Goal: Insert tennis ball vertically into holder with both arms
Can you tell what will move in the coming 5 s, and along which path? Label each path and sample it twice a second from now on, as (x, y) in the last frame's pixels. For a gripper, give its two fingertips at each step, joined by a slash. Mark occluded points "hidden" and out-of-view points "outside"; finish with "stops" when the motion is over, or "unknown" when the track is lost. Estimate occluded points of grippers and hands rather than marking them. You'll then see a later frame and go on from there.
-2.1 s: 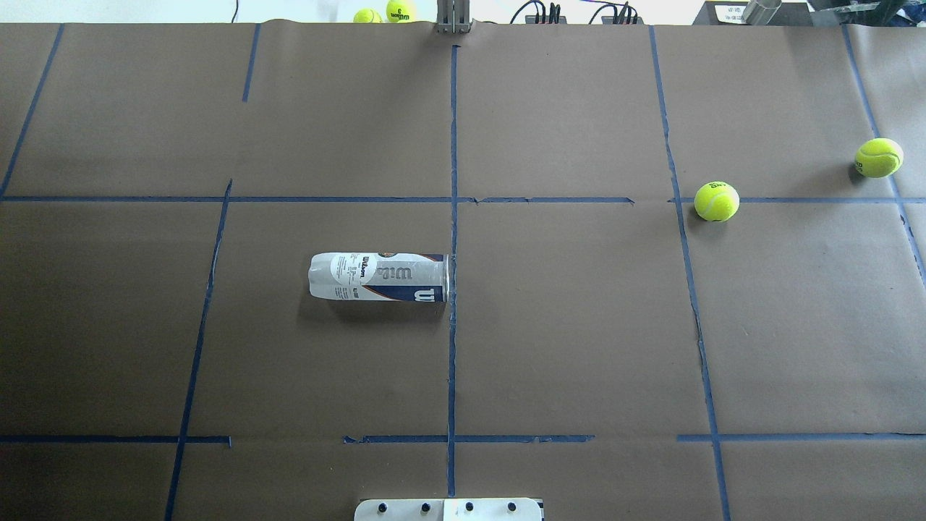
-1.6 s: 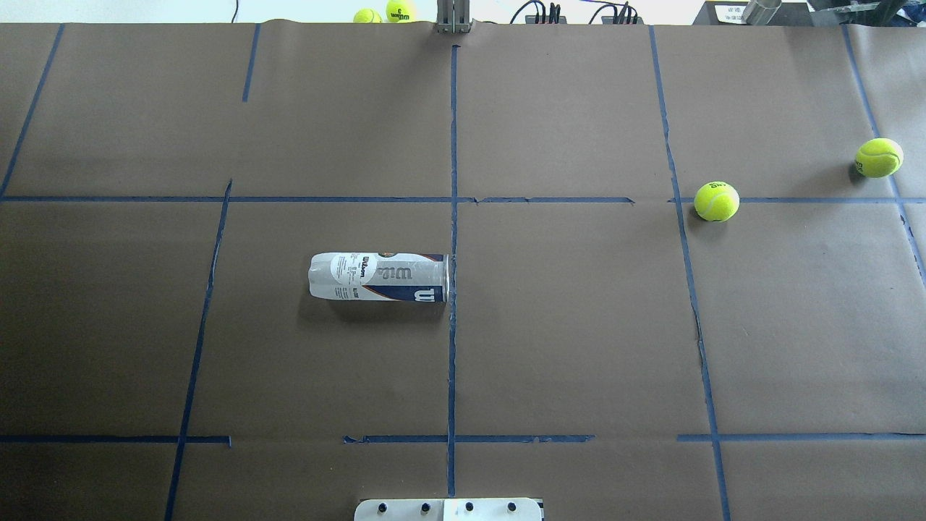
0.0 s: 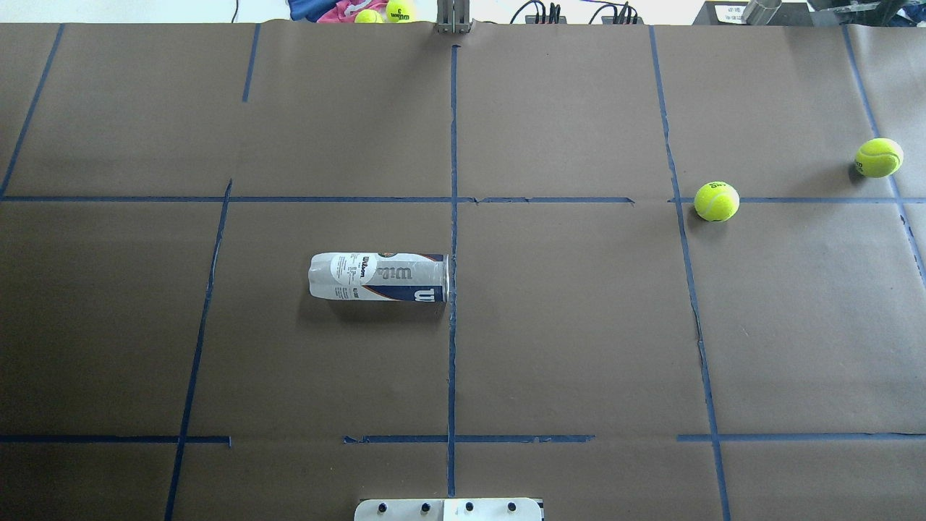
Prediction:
robot's left gripper: outside outside outside (140, 138)/(165, 182) (301, 196)/(320, 251) (366, 209)/(383, 266) (407, 206)/(417, 264) (429, 227)/(429, 284) (431, 243)/(431, 299) stops

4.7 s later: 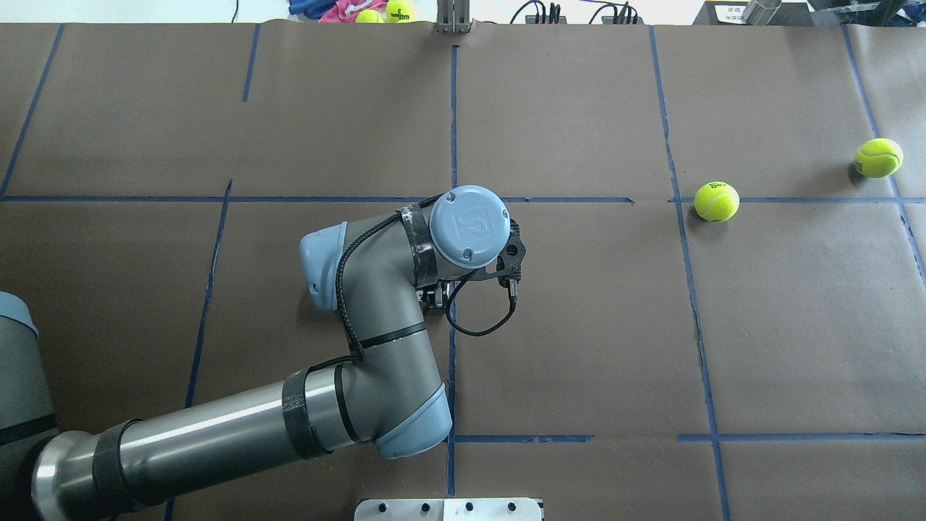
clear tennis ball can: (382, 276) (382, 276) (382, 276) (382, 276) (382, 276) (382, 276) (404, 262) (434, 242) (448, 227) (463, 212) (458, 221)
robot's left gripper: (425, 241)/(426, 295) (426, 245)/(427, 299) (428, 250)/(429, 303) (426, 251)/(426, 304) (425, 252)/(425, 304) (419, 256)/(419, 305) (424, 259)/(424, 298) (457, 224)/(462, 262) (475, 170)/(497, 210) (470, 166)/(499, 204) (458, 181)/(491, 214)
robot's right gripper: outside outside outside outside outside outside outside outside outside (904, 193)/outside (846, 175)/(896, 165)

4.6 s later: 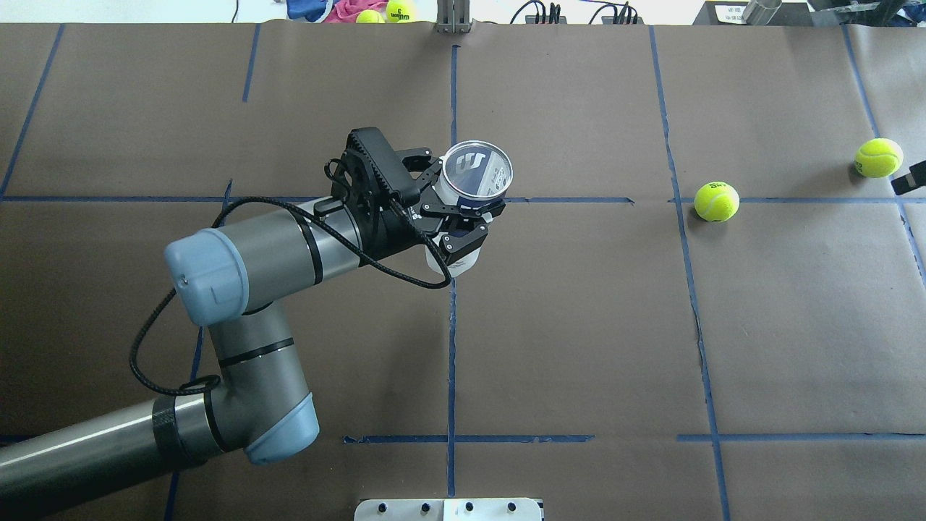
clear tennis ball can: (464, 210) (457, 222) (457, 244) (460, 262) stops
yellow tennis ball: (716, 201) (716, 201) (716, 201) (716, 201) (716, 201) (716, 201) (716, 201) (716, 201) (716, 201) (703, 190) (690, 177)
robot's left gripper: (471, 167)/(500, 205) (456, 182)/(489, 215) (454, 207)/(485, 239) (457, 222)/(488, 255) (458, 228)/(490, 261) stops
robot's right gripper: (896, 190)/outside (841, 174)/(891, 164) (821, 173)/(871, 164) (816, 177)/(866, 167) (800, 179)/(850, 169) (755, 185)/(806, 175) (730, 181)/(780, 170) (709, 184)/(758, 172) (693, 204)/(740, 190) (691, 211)/(734, 197) (672, 186)/(706, 177)

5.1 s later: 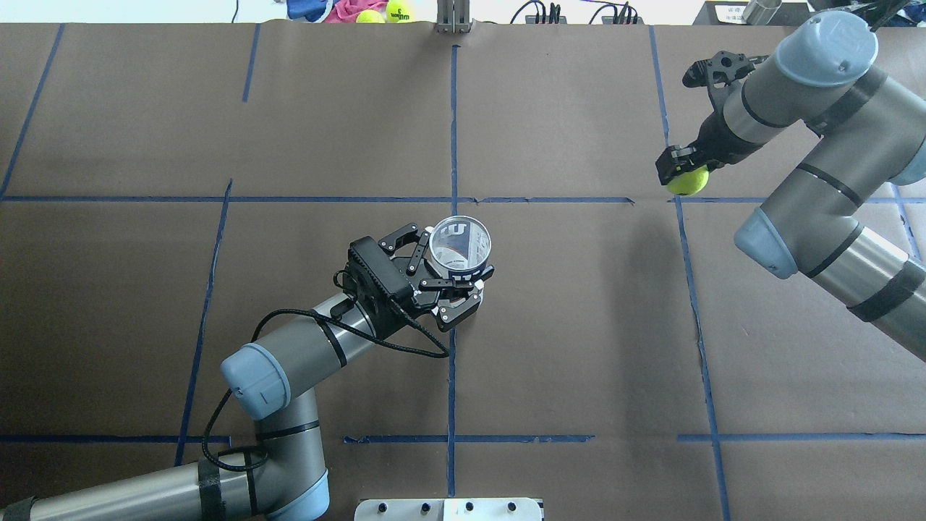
yellow tennis ball: (687, 175) (602, 182) (516, 188) (468, 206) (462, 234) (462, 292) stops
robot's right gripper: (661, 181)/(695, 174) (579, 164)/(618, 169) (485, 168)/(528, 184) (431, 201)/(476, 217) (434, 218)/(478, 232) (428, 225)/(490, 245) (519, 187)/(578, 203) (694, 132)/(749, 133) (800, 112)/(856, 114) (834, 127)/(888, 129) (846, 139)/(901, 140)

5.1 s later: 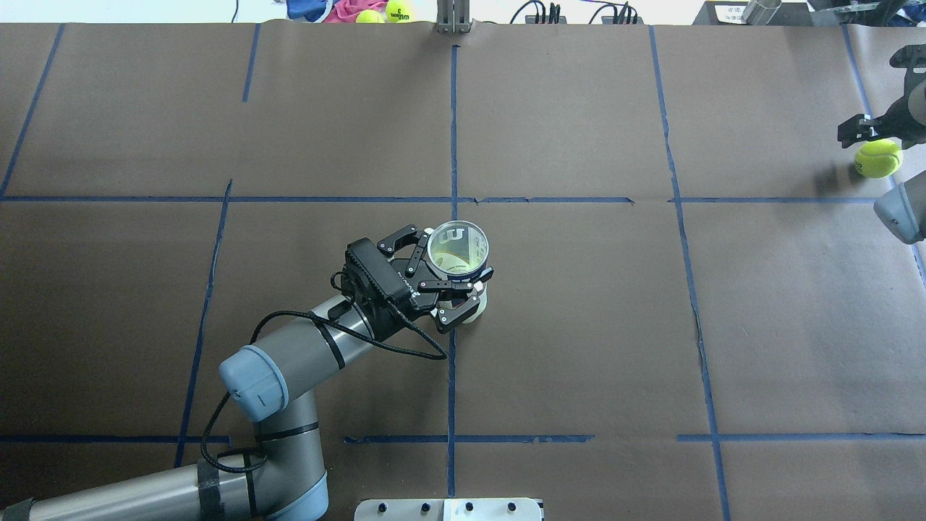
yellow tennis ball: (878, 158) (873, 153) (867, 148) (806, 124) (642, 179) (503, 237) (463, 250) (463, 239) (462, 245) (460, 268) (462, 270)
robot's right gripper: (845, 143)/(899, 144) (845, 160)/(895, 158) (843, 152)/(881, 151) (779, 120)/(819, 124) (611, 175)/(651, 191) (467, 227)/(510, 250) (435, 236)/(478, 260) (435, 225)/(478, 249) (433, 220)/(480, 246) (429, 217)/(486, 248) (450, 187)/(509, 222)

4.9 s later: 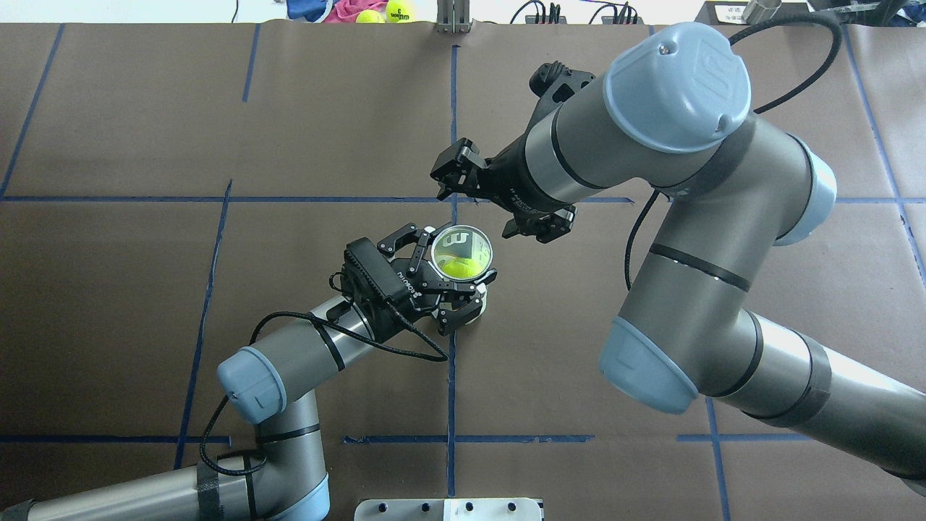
robot's left gripper: (455, 227)/(493, 269) (457, 208)/(502, 257) (444, 169)/(496, 210) (360, 105)/(412, 130) (239, 76)/(287, 91) (74, 68)/(128, 91) outside outside outside outside outside
robot's right gripper: (444, 195)/(503, 229) (468, 164)/(526, 201) (542, 139)/(599, 170) (662, 105)/(721, 125) (798, 77)/(858, 87) (877, 76)/outside (916, 98)/outside outside outside outside outside

